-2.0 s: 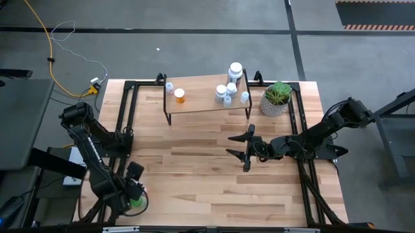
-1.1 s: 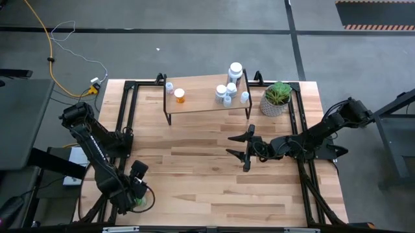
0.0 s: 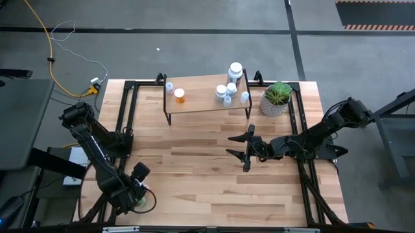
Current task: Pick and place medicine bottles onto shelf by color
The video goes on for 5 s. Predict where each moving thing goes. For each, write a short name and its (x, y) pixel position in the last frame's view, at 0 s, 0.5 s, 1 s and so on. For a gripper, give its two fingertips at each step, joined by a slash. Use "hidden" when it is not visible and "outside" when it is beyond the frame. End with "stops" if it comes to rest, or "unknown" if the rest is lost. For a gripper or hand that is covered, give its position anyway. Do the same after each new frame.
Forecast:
white medicine bottle with label: (138, 184) (140, 181) (143, 174) (166, 143) (185, 116) hidden hidden hidden hidden hidden (200, 95)
robot's left gripper: (140, 182)/(132, 191) (140, 183)/(134, 189) (141, 173)/(136, 179) (160, 143)/(158, 150) (187, 109)/(188, 117) (195, 95)/(199, 101) (193, 90)/(197, 95) (192, 90)/(197, 95) (191, 90)/(197, 96) (195, 85)/(201, 92) (188, 74)/(194, 83)

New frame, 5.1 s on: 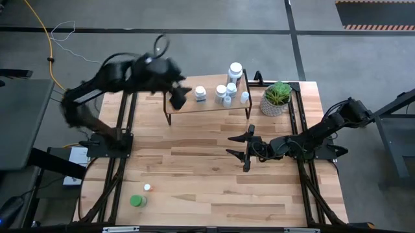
robot's left gripper: (186, 78)/(192, 88) (171, 123)/(170, 134) (168, 131)/(167, 143) (168, 134)/(166, 146) (168, 134)/(166, 145) (168, 136)/(165, 148) (171, 156)/(166, 168) (156, 174)/(151, 185) (151, 181)/(147, 191) stops

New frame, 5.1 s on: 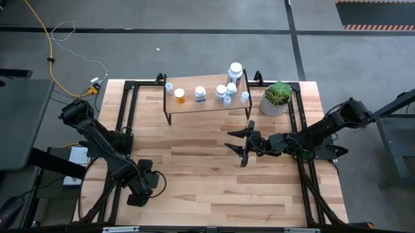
robot's left gripper: (149, 182)/(146, 192) (150, 184)/(148, 192) (148, 184)/(146, 191) (151, 186)/(149, 192) (151, 186)/(150, 191) (153, 187)/(151, 191) (174, 152)/(172, 157) (176, 108)/(177, 113) (173, 98)/(174, 102) stops

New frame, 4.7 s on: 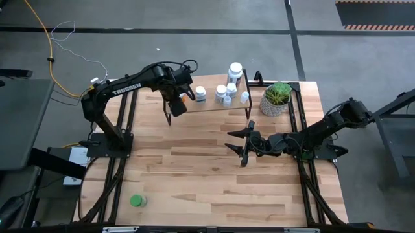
robot's left gripper: (174, 100)/(176, 104) (174, 100)/(177, 104) (173, 102)/(175, 105) (173, 101)/(176, 105) (171, 98)/(176, 106) (168, 95)/(173, 102) (168, 93)/(173, 100) (179, 125)/(179, 136) (167, 167)/(164, 179) (149, 190)/(144, 203) (136, 192)/(132, 204)

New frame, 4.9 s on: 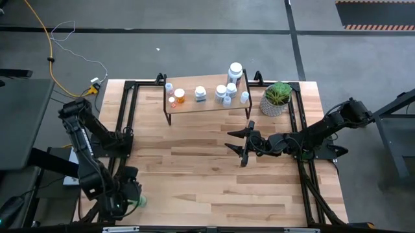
green-capped bottle: (138, 201) (138, 201) (138, 201) (138, 201) (138, 201) (138, 201) (138, 201) hidden hidden hidden (183, 127)
robot's left gripper: (137, 191)/(132, 203) (135, 196)/(131, 208) (139, 195)/(135, 208) (139, 195)/(136, 207) (139, 195)/(134, 208) (137, 195)/(132, 211) (136, 195)/(132, 211) (139, 194)/(134, 210) (140, 197)/(137, 206) (155, 177)/(152, 187) (182, 121)/(184, 130)

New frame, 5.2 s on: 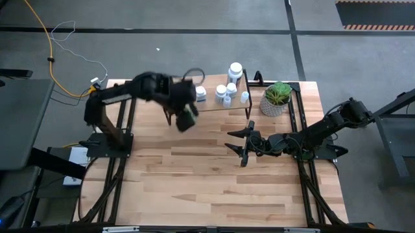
green-capped bottle: (189, 113) hidden hidden hidden hidden hidden (189, 97) stops
robot's left gripper: (185, 111)/(189, 119) (187, 100)/(192, 106) (187, 94)/(193, 100) (187, 93)/(192, 100) (188, 92)/(194, 99) (188, 90)/(194, 98) (188, 89)/(195, 97) (187, 85)/(194, 93) (193, 84)/(200, 91) (202, 73)/(208, 82) (183, 122)/(184, 134)

